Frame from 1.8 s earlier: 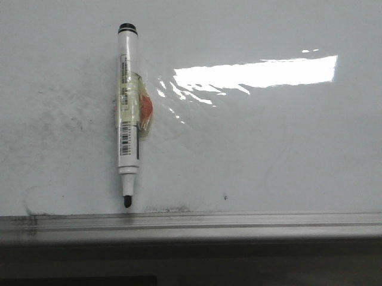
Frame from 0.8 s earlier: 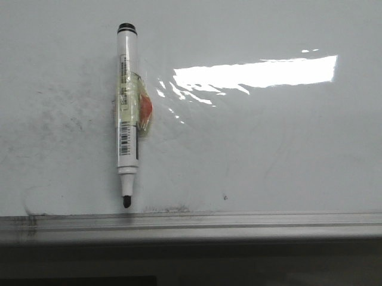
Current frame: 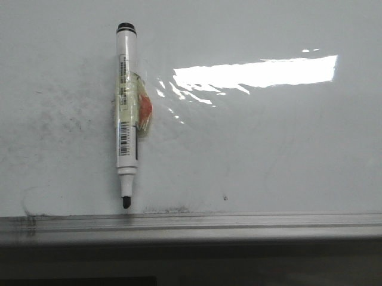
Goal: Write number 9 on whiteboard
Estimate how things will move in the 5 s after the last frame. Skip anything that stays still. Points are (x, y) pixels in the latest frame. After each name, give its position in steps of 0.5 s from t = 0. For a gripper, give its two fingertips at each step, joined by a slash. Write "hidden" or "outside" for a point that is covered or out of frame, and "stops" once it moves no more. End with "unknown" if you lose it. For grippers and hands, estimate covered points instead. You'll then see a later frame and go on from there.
white marker with taped red magnet: (130, 112) (130, 112) (130, 112) (130, 112) (130, 112) (128, 111) (146, 87) (151, 105) (153, 112) (155, 65) (200, 7)
left gripper: outside outside (44, 112)/(29, 119) (122, 144)/(105, 144) (161, 149)/(139, 147) (142, 144)/(130, 143) (154, 135)/(140, 131) (152, 165)/(134, 142) (143, 179)/(123, 144) (112, 144)/(93, 113) outside
right gripper: outside outside outside outside outside outside outside outside (156, 32)/(187, 38) (153, 3)/(185, 10) outside

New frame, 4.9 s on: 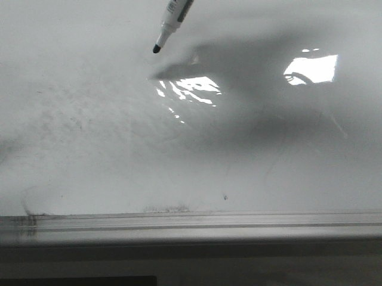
white marker with taped red magnet: (199, 0) (205, 35) (211, 71) (135, 56) (104, 71) (86, 94) (72, 113) (80, 116) (82, 118) stops
left gripper: outside outside outside (127, 98)/(109, 77) (115, 108)/(98, 93) (99, 121)/(84, 113) (88, 131)/(74, 128) (97, 128)/(81, 127) outside outside outside
right gripper: outside outside (209, 7)/(232, 13) outside outside outside (168, 3)/(188, 0) (168, 5)/(189, 0) outside outside outside

